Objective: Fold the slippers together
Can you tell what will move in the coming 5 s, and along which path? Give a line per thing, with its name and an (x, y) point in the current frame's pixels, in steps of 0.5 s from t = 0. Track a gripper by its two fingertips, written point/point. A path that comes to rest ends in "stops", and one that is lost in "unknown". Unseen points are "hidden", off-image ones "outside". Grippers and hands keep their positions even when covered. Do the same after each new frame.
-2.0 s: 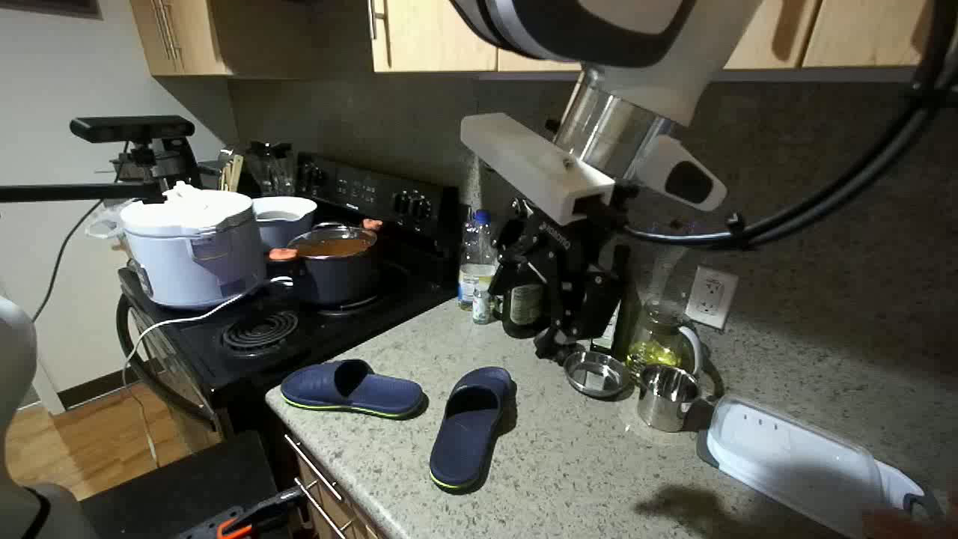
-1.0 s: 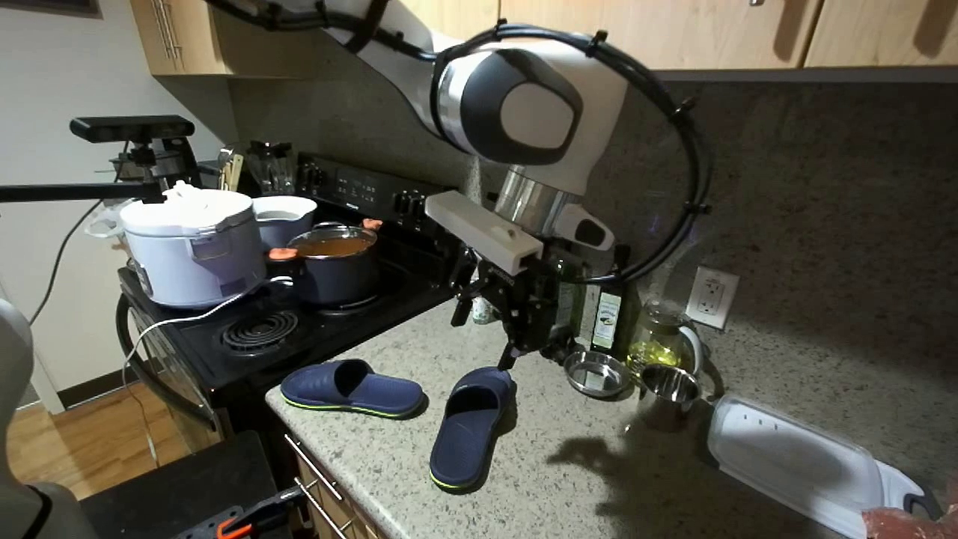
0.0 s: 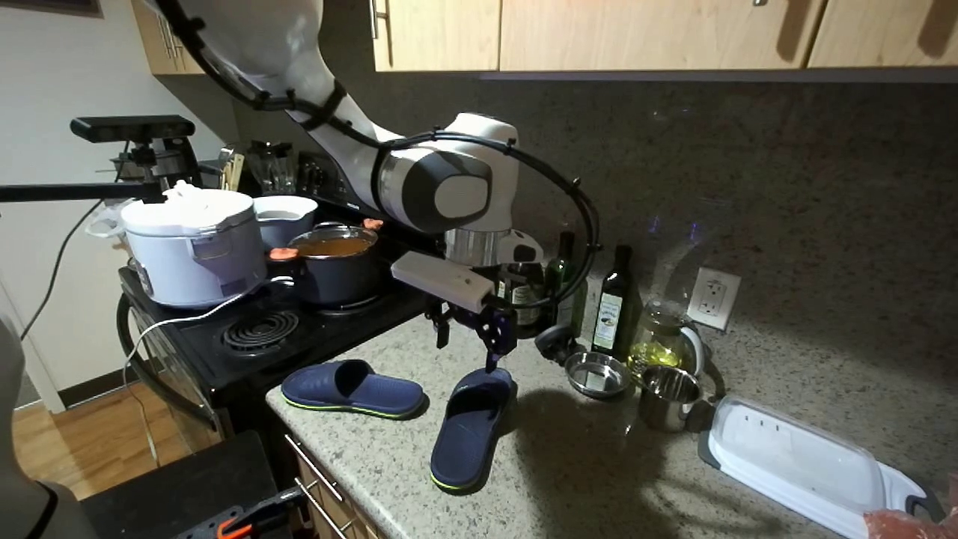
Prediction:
navy slipper with green trim: (352, 389) (352, 389) (352, 389) (352, 389) (352, 389) (352, 389) (352, 389) (352, 389) (355, 388) (368, 376) (359, 379)
gripper: (490, 369)/(445, 347) (490, 368)/(445, 347) (461, 344)/(417, 334) (407, 334)/(365, 332) (365, 329)/(321, 337) (341, 338)/(298, 350) (349, 353)/(308, 366) (353, 360)/(320, 370) (349, 363)/(337, 367) (360, 352)/(354, 355) (353, 353)/(346, 356)

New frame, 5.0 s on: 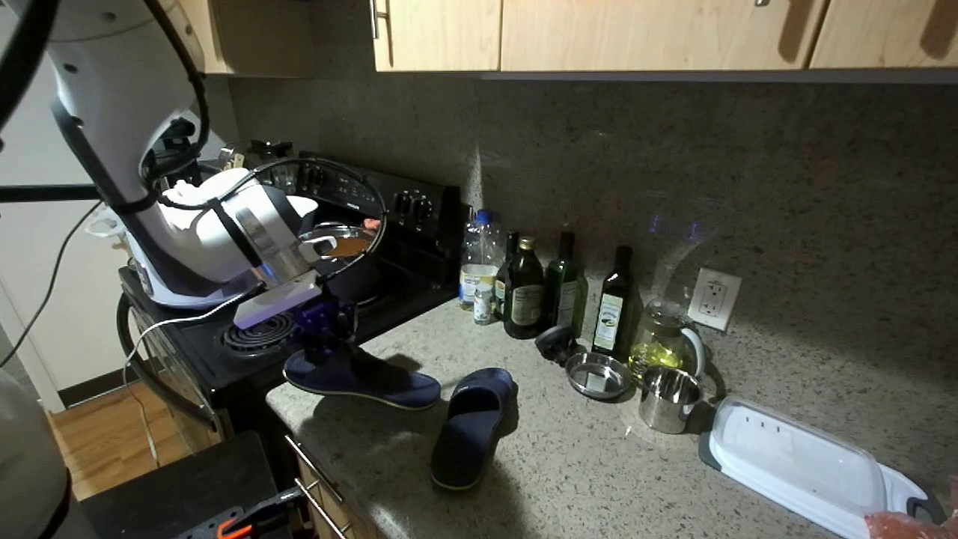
navy slipper with green trim: (359, 379) (352, 374) (346, 370) (341, 371) (343, 371) (340, 371) (322, 367) (336, 366) (349, 364) (353, 369) (349, 377)
gripper: (353, 353)/(346, 356) (348, 365)/(339, 368) (341, 346)/(331, 350) (338, 350)/(328, 354) (339, 351)/(330, 355) (336, 352)/(327, 356) (318, 347)/(309, 352) (327, 325)/(317, 330) (349, 333)/(339, 338) (343, 339)/(332, 343) (343, 344)/(332, 348)

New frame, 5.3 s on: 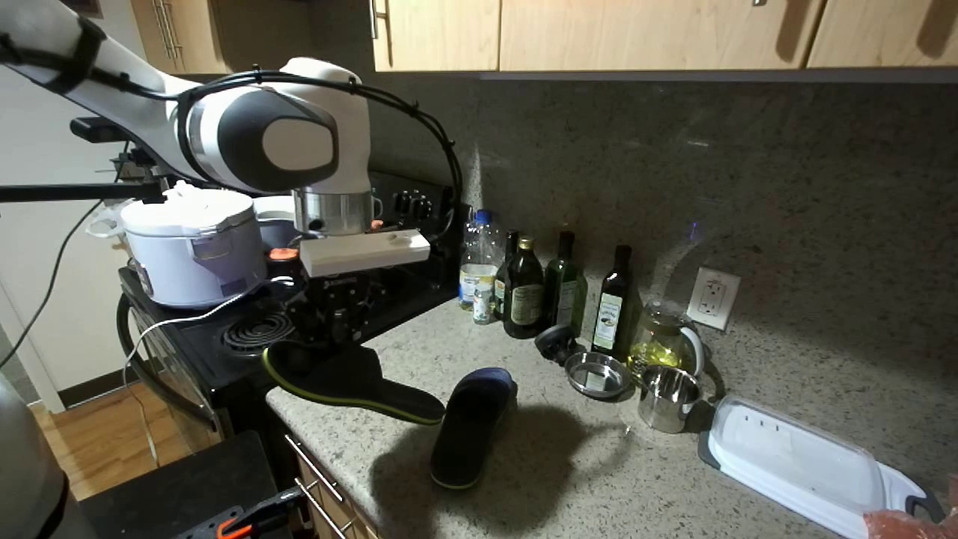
navy slipper with green trim: (347, 382) (354, 400) (366, 408) (377, 412) (387, 409) (398, 408) (410, 404) (418, 401) (422, 403) (419, 405) (421, 416)
gripper: (349, 354)/(337, 357) (354, 376)/(343, 379) (363, 380)/(353, 384) (373, 396)/(364, 400) (382, 391)/(373, 396) (395, 382)/(387, 388) (401, 384)/(392, 390) (412, 377)/(404, 383) (413, 381)/(406, 388) (411, 384)/(405, 391) (413, 395)/(406, 402)

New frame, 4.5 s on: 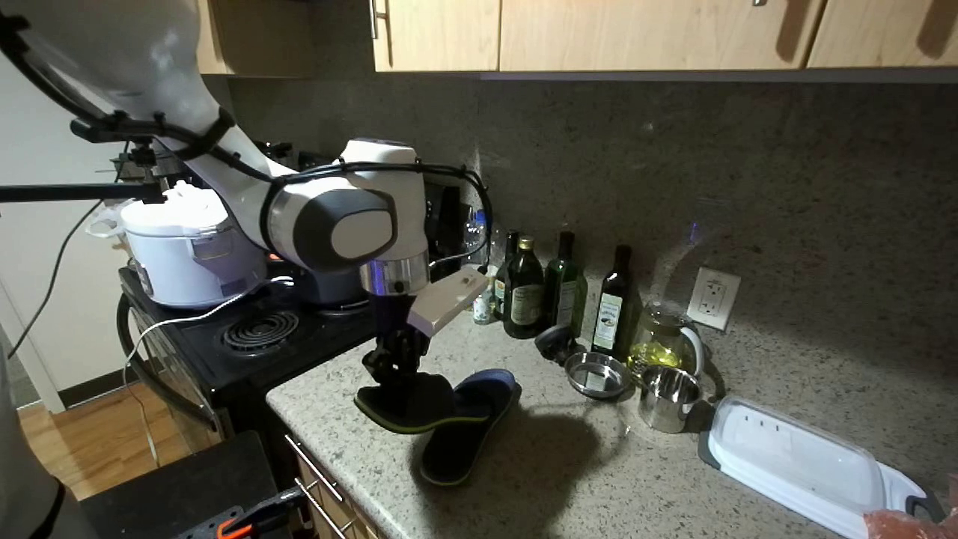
navy slipper with green trim: (419, 404) (421, 415) (421, 414) (418, 413) (418, 442) (427, 444) (437, 441) (445, 433) (451, 427) stops
gripper: (411, 384)/(405, 390) (413, 395)/(406, 401) (415, 394)/(408, 401) (413, 392)/(406, 399) (404, 434)/(396, 441) (405, 438)/(397, 444) (424, 434)/(418, 440) (434, 426)/(430, 432) (441, 425)/(440, 431) (442, 422)/(441, 427) (445, 428)/(446, 434)

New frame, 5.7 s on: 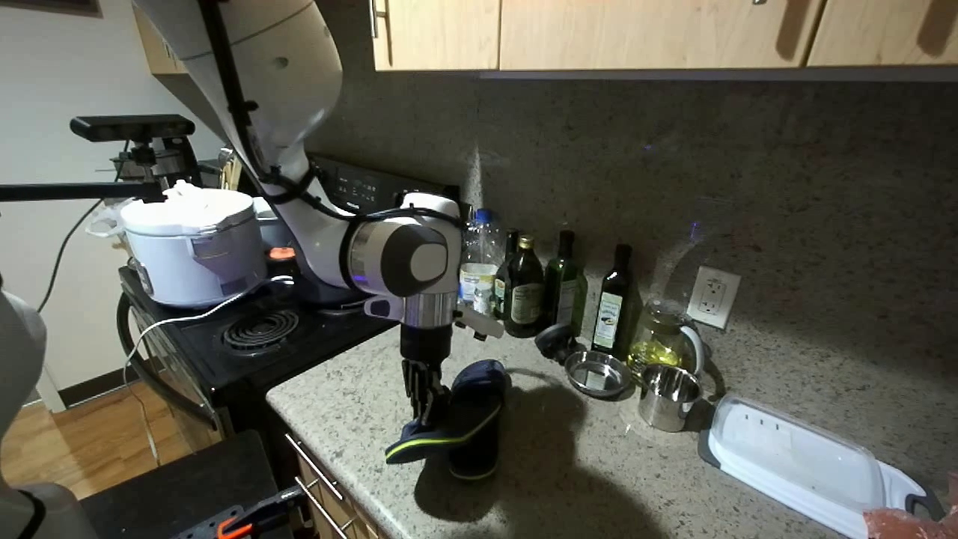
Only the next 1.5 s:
navy slipper with green trim: (446, 425) (456, 431) (467, 424) (474, 406)
gripper: (421, 428)/(425, 433) (430, 439)/(439, 449) (437, 401)/(458, 428) (449, 358)/(464, 386)

